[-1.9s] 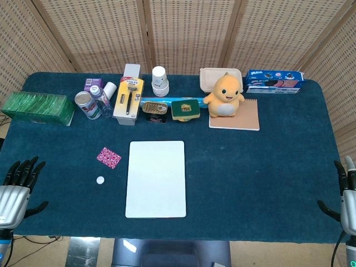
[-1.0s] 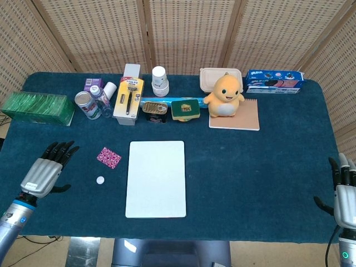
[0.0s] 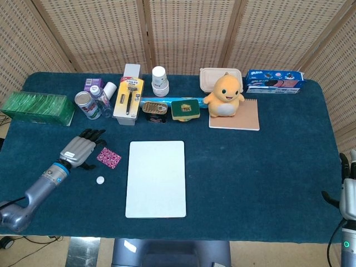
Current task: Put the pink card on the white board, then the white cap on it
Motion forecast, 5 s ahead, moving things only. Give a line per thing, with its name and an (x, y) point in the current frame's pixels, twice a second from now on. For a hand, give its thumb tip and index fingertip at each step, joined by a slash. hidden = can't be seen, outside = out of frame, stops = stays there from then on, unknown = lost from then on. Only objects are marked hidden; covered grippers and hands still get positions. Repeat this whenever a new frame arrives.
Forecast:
pink patterned card: (109, 158) (109, 158) (109, 158) (109, 158) (109, 158) (109, 158) (109, 158) (109, 157) (108, 156) (120, 155) (151, 169)
left robot hand: (95, 166)/(106, 143) (100, 166)/(109, 145) (101, 166)/(112, 145) (102, 166)/(113, 146) (103, 167)/(114, 146) (103, 167)/(115, 147) (103, 167)/(114, 148) (103, 166)/(113, 148) (102, 165)/(112, 146) (112, 164)/(125, 145) (144, 175)/(158, 159)

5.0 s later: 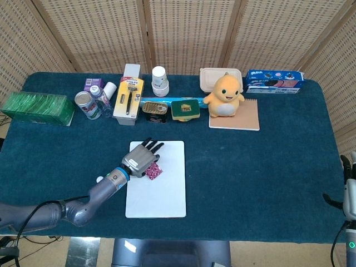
small white cap: (100, 180) (100, 180) (100, 180) (100, 180) (100, 180) (100, 180) (100, 179) (112, 172) (138, 169) (156, 170) (160, 169)
left robot hand: (144, 175)/(158, 159) (142, 177)/(161, 152) (122, 183)/(137, 158) (103, 188)/(112, 167) (99, 188)/(106, 171) (99, 187)/(104, 174) (99, 185)/(103, 174) (109, 179)/(116, 166) (135, 176)/(143, 163) (154, 176)/(162, 165) (158, 176)/(168, 161)

